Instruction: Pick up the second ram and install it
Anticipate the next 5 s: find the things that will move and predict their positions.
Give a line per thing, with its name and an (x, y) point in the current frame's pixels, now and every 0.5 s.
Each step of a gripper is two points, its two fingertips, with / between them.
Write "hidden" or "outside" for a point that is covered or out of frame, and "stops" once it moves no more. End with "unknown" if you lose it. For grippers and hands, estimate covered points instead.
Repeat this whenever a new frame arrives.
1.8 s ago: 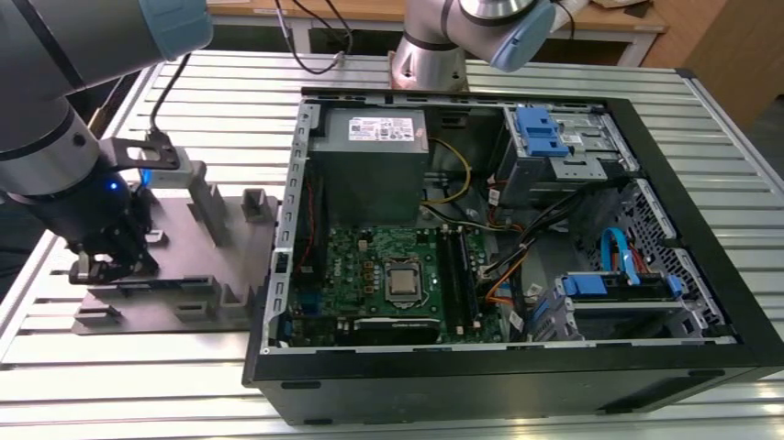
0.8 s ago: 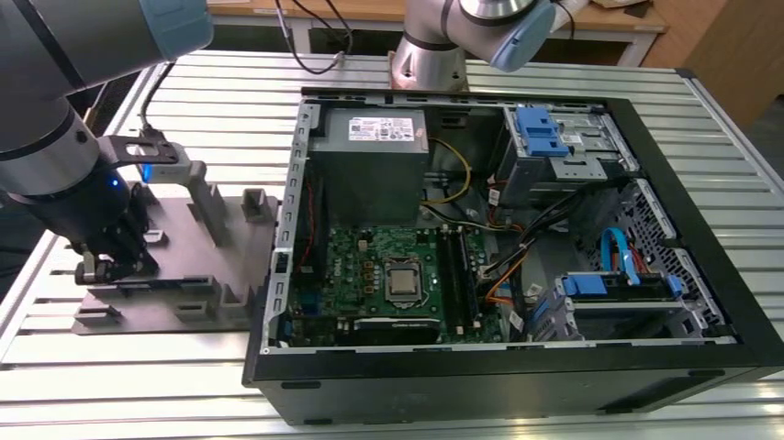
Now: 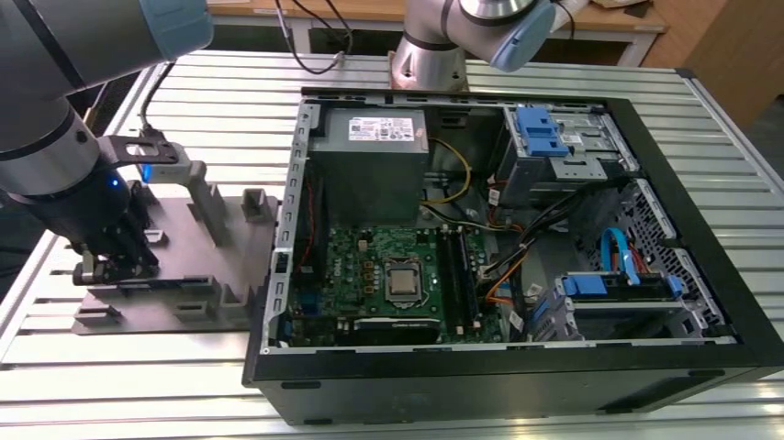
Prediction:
gripper: (149, 266)/(148, 271) (150, 265)/(146, 276) (148, 273)/(145, 283) (151, 276)/(148, 286) (154, 278)/(151, 288) stops

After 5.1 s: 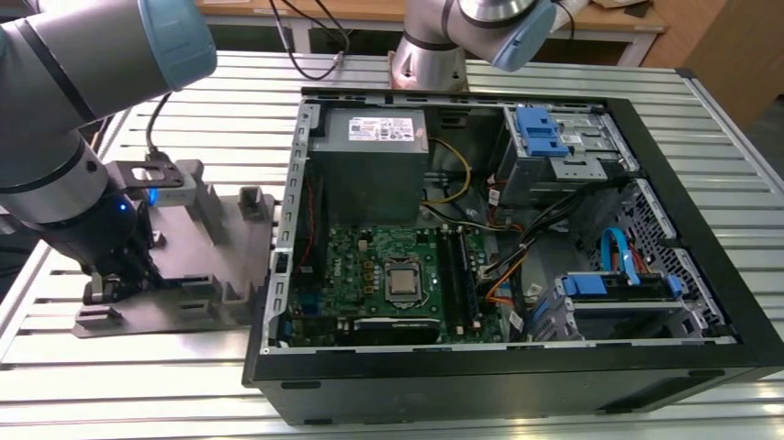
RAM stick: (152, 285) (152, 285) (152, 285) (152, 285) (149, 284) (143, 281) (140, 279) (138, 277) (135, 274) (133, 272) (130, 269)
gripper: (154, 283)/(153, 285) (155, 282)/(154, 285) (155, 282)/(154, 285) (155, 282)/(154, 285) (153, 281)/(152, 284) (150, 277)/(149, 280) (148, 274)/(147, 277) (146, 272)/(145, 275) (144, 270)/(143, 273) (142, 268)/(141, 271) (140, 265)/(139, 268)

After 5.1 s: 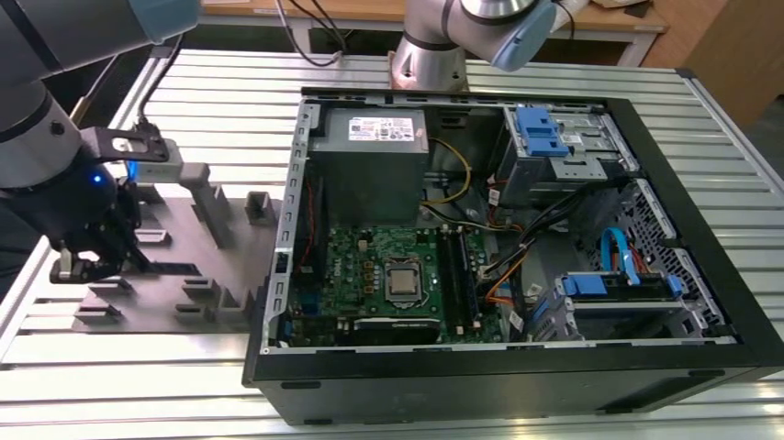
RAM stick: (130, 269) (128, 266) (126, 263) (124, 260) (121, 258) (118, 255) (115, 252) (113, 248) (110, 245) (107, 241) (104, 237)
gripper: (140, 265)/(138, 268) (137, 262)/(136, 265) (135, 259)/(133, 262) (132, 257)/(131, 260) (130, 254)/(129, 257) (127, 250)/(126, 253) (124, 247)/(123, 250) (121, 244)/(120, 247) (118, 240)/(116, 243) (115, 236)/(113, 239) (112, 233)/(110, 236)

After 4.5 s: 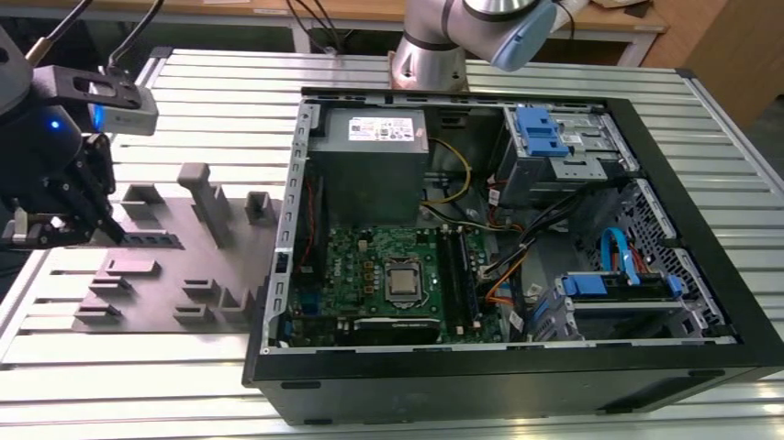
RAM stick: (107, 241) (104, 237) (102, 234) (99, 231) (97, 227) (94, 224) (90, 220) (87, 217) (83, 212) (79, 206) (73, 199)
gripper: (115, 236)/(113, 239) (112, 233)/(110, 236) (109, 229)/(107, 232) (105, 226)/(104, 229) (102, 222)/(101, 226) (99, 219)/(98, 222) (96, 215)/(94, 218) (93, 211)/(91, 215) (89, 207)/(87, 210) (85, 202)/(83, 205) (78, 195)/(76, 198)

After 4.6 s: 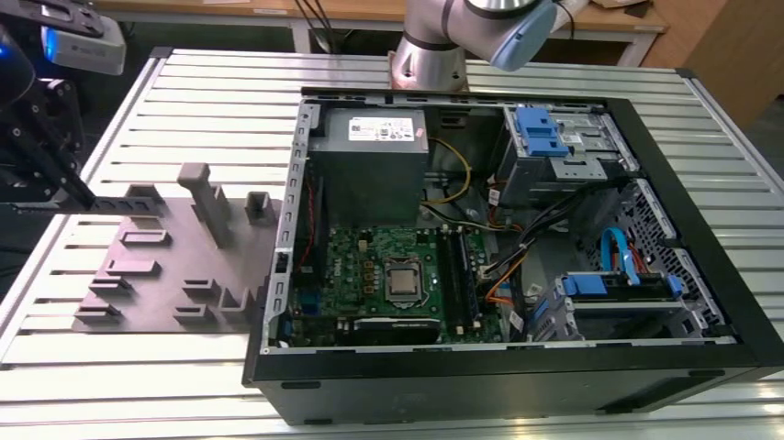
RAM stick: (78, 205) (72, 197) (66, 188) (59, 180) (53, 172) (64, 170) (80, 170) (103, 170) (128, 170) (154, 170) (179, 170)
gripper: (83, 201)/(82, 204) (77, 193)/(75, 196) (68, 183)/(65, 186) (56, 170)/(54, 173) (52, 165)/(50, 168) (53, 164)/(50, 168) (77, 164)/(75, 167) (106, 164)/(104, 167) (132, 165)/(130, 168) (156, 165)/(154, 168) (179, 165)/(178, 168)

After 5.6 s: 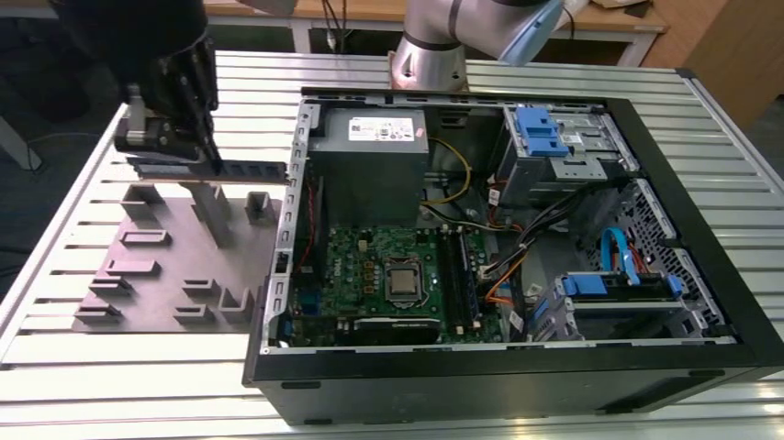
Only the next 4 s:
RAM stick: (209, 170) (235, 171) (258, 172) (279, 172) (299, 173) (318, 173) (336, 174) (354, 174) (371, 174)
gripper: (210, 165)/(209, 169) (236, 166)/(235, 169) (260, 167)/(260, 170) (281, 167)/(280, 171) (300, 168)/(299, 171) (319, 168)/(319, 172) (337, 169)/(337, 172) (355, 169)/(355, 172) (373, 170)/(373, 173)

